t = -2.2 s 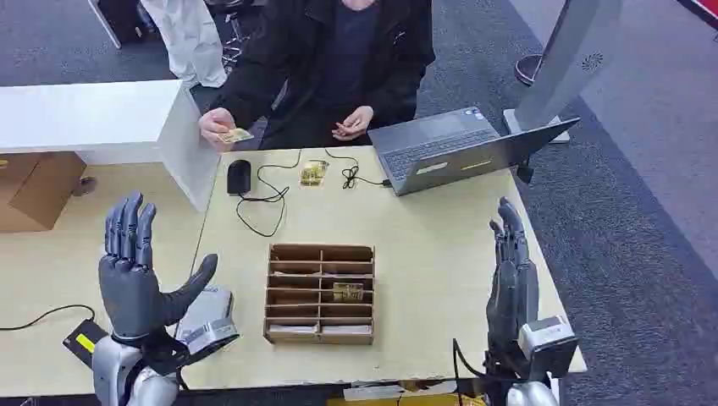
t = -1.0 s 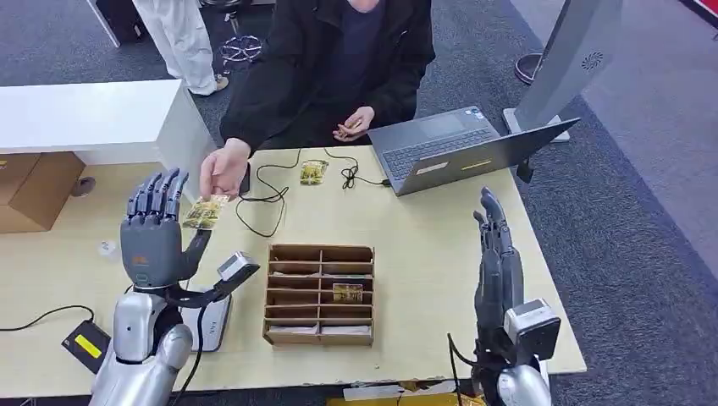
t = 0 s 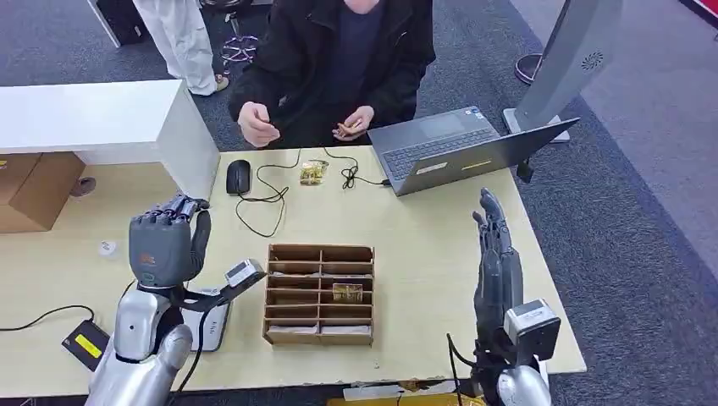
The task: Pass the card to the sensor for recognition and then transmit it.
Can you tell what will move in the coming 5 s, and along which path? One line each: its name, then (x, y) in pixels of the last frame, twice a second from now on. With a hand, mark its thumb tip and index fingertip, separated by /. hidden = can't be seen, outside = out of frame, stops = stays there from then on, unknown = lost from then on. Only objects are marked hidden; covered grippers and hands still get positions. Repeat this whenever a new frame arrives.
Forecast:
yellow printed card: (197, 211) (197, 228) (196, 255) (187, 282) (170, 300) (161, 313) (171, 317) (182, 317) (184, 320) (187, 322) (190, 322)
left robot hand: (204, 212)/(205, 204) (187, 232)/(186, 224) (175, 258)/(172, 250) (163, 286)/(159, 278) (146, 305)/(140, 298) (139, 319)/(132, 313) (152, 324)/(145, 318) (163, 324)/(157, 317) (166, 325)/(159, 319) (169, 326)/(163, 320) (172, 325)/(166, 320)
right robot hand: (475, 214)/(482, 197) (483, 223)/(492, 208) (492, 231)/(501, 216) (502, 236)/(512, 221) (508, 239)/(518, 225) (510, 239)/(521, 225) (508, 236)/(519, 222) (504, 234)/(515, 219) stops
human hand on the left: (270, 127)/(276, 136) (260, 153)/(251, 162) (254, 173)/(236, 180) stops

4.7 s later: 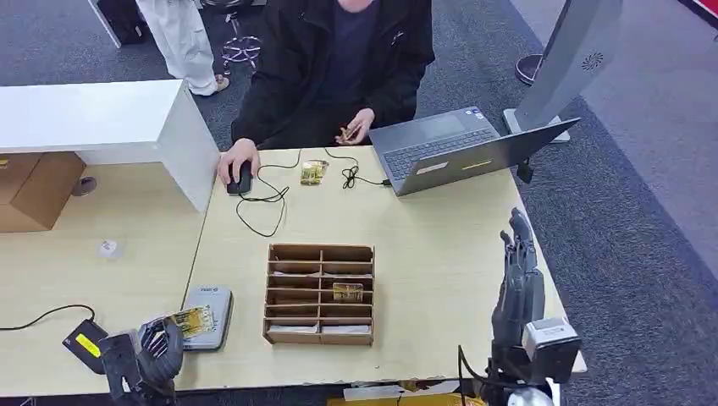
yellow printed card: (190, 322) (191, 322) (190, 321) (193, 284) (186, 222) (200, 190) (213, 158) (270, 129) (319, 109) (340, 121) (349, 128)
left robot hand: (172, 325)/(165, 320) (173, 325)/(166, 319) (172, 324)/(165, 319) (175, 287)/(168, 280) (164, 225)/(158, 218) (187, 195)/(185, 186) (210, 164)/(212, 154) (209, 169)/(195, 130) (213, 180)/(185, 118) (237, 213)/(206, 153) (250, 234)/(218, 173)
right robot hand: (501, 232)/(512, 219) (500, 232)/(510, 218) (500, 232)/(510, 218) (504, 230)/(514, 215) (492, 230)/(501, 215) (480, 221)/(488, 206) (467, 212)/(475, 197) (465, 213)/(472, 198) (466, 216)/(473, 201) (478, 225)/(485, 211) (485, 225)/(493, 211)
human hand on the left: (254, 174)/(237, 181) (254, 174)/(237, 181) (254, 174)/(237, 181) (252, 175)/(239, 182) (252, 169)/(237, 176) (238, 160)/(232, 170) (223, 150)/(228, 165) (263, 115)/(274, 131) (299, 91)/(314, 107) (325, 106)/(332, 123) (312, 115)/(313, 126)

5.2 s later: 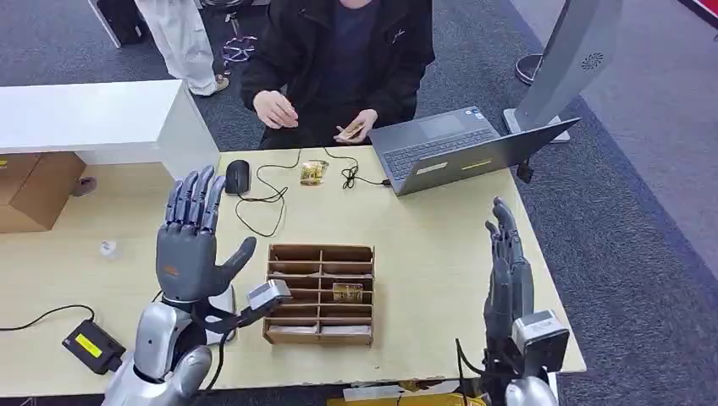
left robot hand: (252, 239)/(221, 177) (254, 244)/(228, 182) (270, 268)/(259, 200) (262, 277)/(262, 208) (261, 274)/(261, 205) (264, 263)/(266, 203) (272, 264)/(278, 216) (281, 266)/(288, 230) (287, 269)/(296, 236) (291, 273)/(300, 230) (293, 275)/(301, 231)
right robot hand: (487, 223)/(495, 209) (491, 221)/(499, 207) (498, 224)/(506, 211) (502, 225)/(511, 212) (503, 225)/(512, 212) (501, 223)/(510, 209) (501, 220)/(510, 207) (501, 219)/(510, 205) (501, 218)/(510, 204) (501, 218)/(509, 204) (499, 210)/(508, 196)
human hand on the left: (296, 117)/(295, 124) (250, 167)/(234, 176) (252, 177)/(239, 183) (252, 176)/(239, 184) stops

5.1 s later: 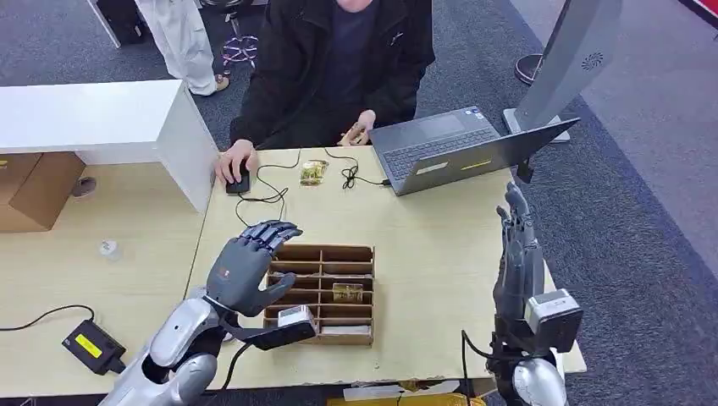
left robot hand: (293, 276)/(301, 232) (292, 267)/(300, 228) (295, 272)/(303, 236) (293, 284)/(299, 244) (282, 293)/(284, 258) (278, 282)/(281, 248) (280, 275)/(285, 242) (281, 277)/(286, 244) (282, 287)/(285, 252) (285, 287)/(287, 248) (288, 287)/(288, 245)
human hand on the right: (356, 128)/(340, 140) (358, 126)/(341, 140) (356, 126)/(341, 141) (356, 128)/(340, 141) (357, 128)/(340, 141) (357, 129)/(341, 141) (355, 130)/(342, 141) (348, 129)/(337, 141) (339, 127)/(331, 140) stops

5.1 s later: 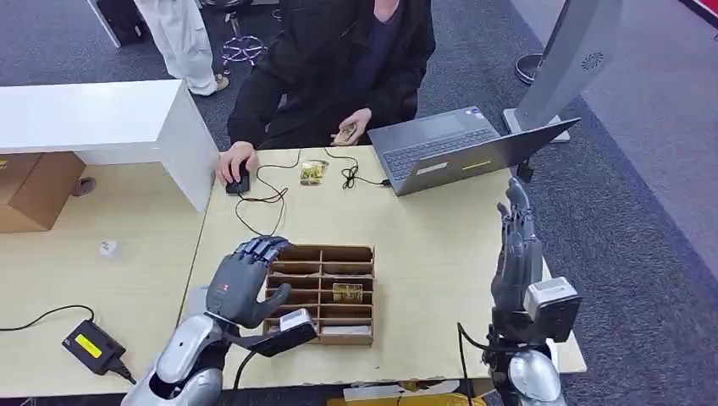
gold-brown printed card: hidden hidden hidden (295, 282) (295, 283) (264, 262) (243, 235) (235, 196) (257, 208) (286, 232) (298, 245)
left robot hand: (288, 287)/(288, 244) (295, 288)/(298, 251) (301, 292)/(306, 259) (300, 283)/(301, 275) (301, 285)/(303, 277) (282, 270)/(282, 262) (264, 246)/(263, 238) (249, 209)/(248, 200) (252, 195)/(252, 174) (259, 187)/(261, 151) (272, 201)/(258, 142)
right robot hand: (499, 205)/(508, 191) (496, 203)/(505, 188) (494, 203)/(503, 188) (491, 203)/(500, 188) (491, 203)/(500, 188) (494, 208)/(503, 193) (492, 209)/(501, 194) (482, 203)/(491, 188) (471, 200)/(480, 185) (460, 197)/(468, 182) (459, 200)/(466, 185)
human hand on the left: (251, 170)/(237, 181) (251, 170)/(237, 181) (251, 170)/(237, 181) (251, 170)/(237, 181) (251, 170)/(237, 181) (251, 168)/(237, 178) (253, 162)/(243, 176) (261, 148)/(257, 173) (266, 163)/(262, 185) (270, 183)/(264, 199) (271, 196)/(258, 208)

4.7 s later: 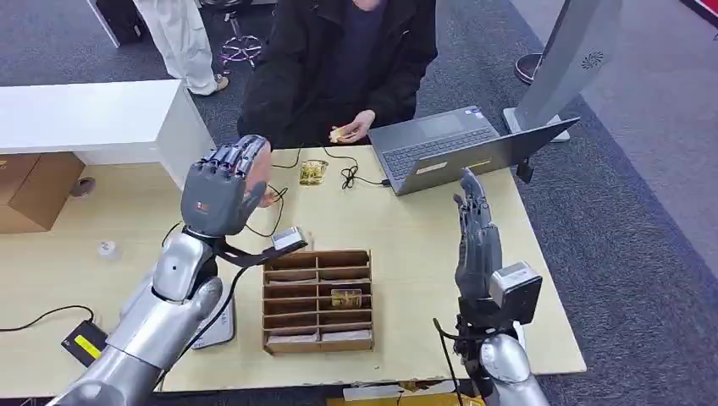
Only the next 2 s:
gold-brown printed card: (297, 242) (298, 246) (301, 240) (320, 199) (333, 131)
left robot hand: (263, 184)/(265, 141) (274, 207)/(250, 142) (271, 216)/(223, 153) (277, 254)/(225, 201) (292, 280)/(254, 223)
right robot hand: (455, 196)/(463, 181) (461, 202)/(468, 187) (466, 204)/(474, 189) (473, 203)/(482, 189) (471, 201)/(479, 186)
human hand on the left: (271, 192)/(265, 205) (278, 206)/(261, 217) (307, 234)/(288, 243) (313, 193)/(308, 201) (321, 129)/(317, 137)

